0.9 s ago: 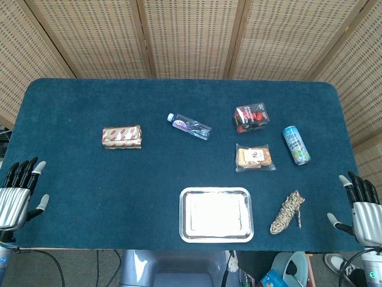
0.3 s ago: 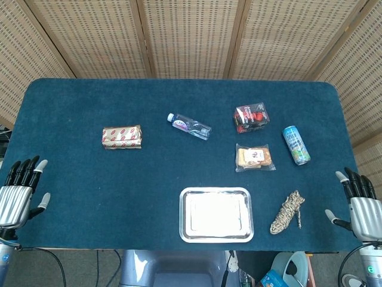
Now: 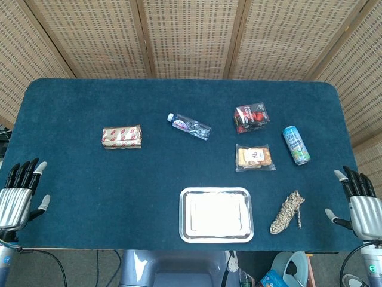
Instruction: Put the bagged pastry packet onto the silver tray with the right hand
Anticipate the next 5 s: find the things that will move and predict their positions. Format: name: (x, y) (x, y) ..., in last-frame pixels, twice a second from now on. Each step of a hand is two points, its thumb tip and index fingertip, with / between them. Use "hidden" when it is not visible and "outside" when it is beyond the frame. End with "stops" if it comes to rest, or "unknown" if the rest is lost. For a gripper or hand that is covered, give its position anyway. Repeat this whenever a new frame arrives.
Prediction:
bagged pastry packet: (254, 158) (254, 158) (254, 158) (254, 158) (254, 158) (254, 158) (254, 158) (254, 158) (255, 160) (254, 165) (243, 172)
left hand: (48, 196)/(45, 163) (47, 198)/(44, 165) (45, 202)/(39, 169) (43, 206)/(36, 173) (41, 208)/(33, 175) (39, 208)/(31, 175) (38, 205)/(31, 172) (39, 202)/(31, 169) stops
right hand: (326, 210)/(336, 171) (322, 207)/(328, 168) (303, 203)/(299, 165) (289, 204)/(277, 168) (277, 198)/(261, 165) (269, 189)/(252, 157) (265, 182)/(247, 152) (263, 176)/(246, 146) (262, 175)/(247, 151) (260, 176)/(246, 156) (251, 183)/(234, 163)

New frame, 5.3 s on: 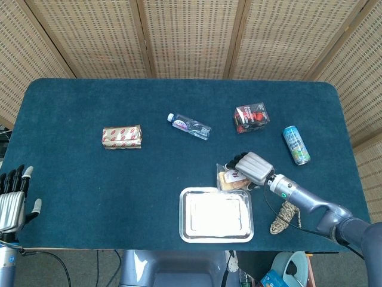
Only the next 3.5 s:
bagged pastry packet: (235, 177) (226, 185) (222, 197) (217, 206) (218, 209) (223, 208) stops
left hand: (39, 200)/(32, 167) (40, 199)/(34, 166) (35, 201)/(29, 169) (32, 204)/(25, 171) (31, 204)/(24, 172) (31, 205)/(23, 172) (32, 205)/(25, 173) (34, 204)/(27, 172)
right hand: (244, 188)/(225, 168) (239, 197)/(218, 175) (235, 209)/(213, 185) (229, 218)/(208, 196) (229, 221)/(209, 197) (238, 215)/(219, 186) (263, 199)/(247, 164) (281, 184)/(270, 148)

